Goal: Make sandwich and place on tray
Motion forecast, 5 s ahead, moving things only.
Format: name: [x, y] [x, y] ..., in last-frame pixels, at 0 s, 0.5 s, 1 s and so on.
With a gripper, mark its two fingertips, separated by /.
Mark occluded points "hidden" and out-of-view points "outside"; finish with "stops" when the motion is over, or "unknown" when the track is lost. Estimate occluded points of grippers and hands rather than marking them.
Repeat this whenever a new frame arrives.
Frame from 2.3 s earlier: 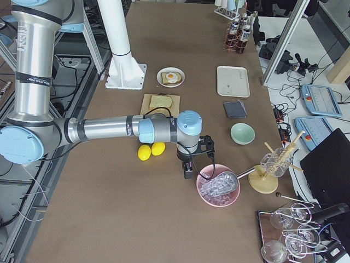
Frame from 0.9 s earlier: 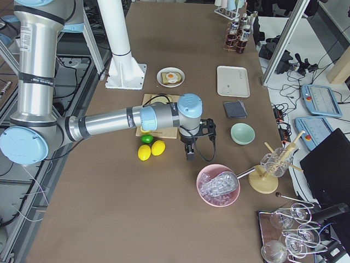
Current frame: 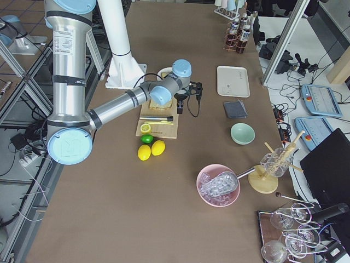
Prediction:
plain bread slice: [161, 102] [161, 102] [161, 102] [161, 100] [162, 98] [164, 93] [169, 80] [172, 75] stops
robot's right gripper: [181, 99]/[180, 113] [169, 97]/[168, 108] [162, 99]/[160, 108] [161, 103]/[160, 111] [161, 107]/[161, 108] [165, 91]/[165, 92] [170, 74]/[170, 75] [171, 73]/[172, 74] [171, 78]/[171, 78] stops

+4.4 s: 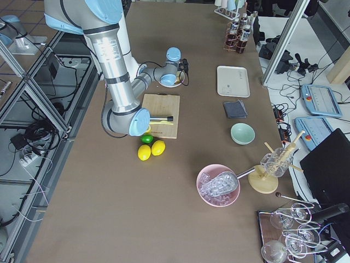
plain bread slice: [170, 75] [170, 75] [170, 75] [170, 75] [170, 75] [170, 75] [170, 75] [170, 75] [170, 75] [177, 72] [186, 68]
white round plate: [171, 77] [171, 77] [171, 77] [171, 77] [171, 77] [171, 77] [171, 77] [171, 77] [171, 77] [178, 74] [188, 70]
bread slice with fried egg: [171, 78] [171, 78] [171, 78] [171, 78] [171, 78] [171, 78] [171, 78] [171, 78] [171, 78] [179, 75] [188, 71]
robot's left gripper: outside outside [190, 4]/[190, 8] [187, 27]/[189, 30] [176, 47]/[178, 50] [166, 58]/[167, 63] [164, 64]/[164, 68] [164, 67]/[165, 70] [165, 69]/[165, 71] [167, 69]/[167, 69] [179, 63]/[179, 63]
robot's right gripper: [170, 77]/[171, 78] [170, 78]/[171, 79] [175, 74]/[176, 84] [184, 76]/[185, 88] [190, 97]/[192, 110] [188, 115]/[192, 129] [186, 121]/[190, 135] [186, 122]/[190, 136] stops

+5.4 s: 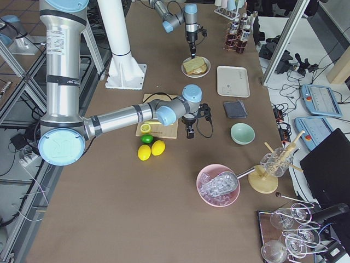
plain bread slice: [194, 65] [212, 67] [223, 70] [229, 74] [231, 75] stops
white round plate: [196, 67] [214, 69] [225, 72] [230, 75] stops
bread slice with fried egg: [196, 67] [214, 69] [226, 72] [231, 76] [232, 78] stops
robot's left gripper: [196, 59]/[196, 59] [214, 61]/[215, 61] [223, 65]/[224, 66] [226, 67]/[226, 67] [227, 67]/[227, 68] [225, 65]/[227, 67] [217, 52]/[219, 55] [207, 27]/[206, 31] [202, 5]/[199, 9] outside outside
robot's right gripper: [185, 123]/[188, 137] [184, 121]/[188, 135] [184, 119]/[188, 133] [184, 119]/[188, 132] [183, 119]/[187, 132] [183, 118]/[187, 132] [185, 117]/[190, 130] [190, 121]/[193, 135] [192, 131]/[196, 146] [185, 151]/[191, 168] [179, 159]/[184, 177]

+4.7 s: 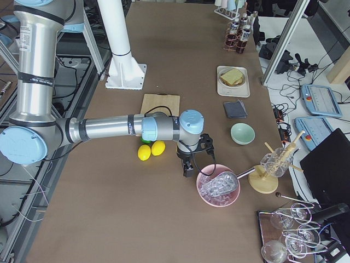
robot's right gripper: [181, 156]/[186, 174] [179, 160]/[184, 178] [180, 166]/[185, 184] [178, 168]/[183, 186] [177, 164]/[182, 182] [178, 162]/[182, 180] [178, 161]/[181, 179] [178, 161]/[181, 179] [179, 159]/[183, 178] stops

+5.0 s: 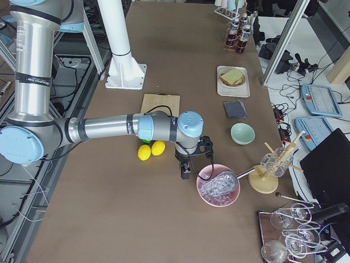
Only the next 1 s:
robot's right gripper: [180, 157]/[183, 176] [177, 160]/[181, 178] [174, 163]/[177, 181]

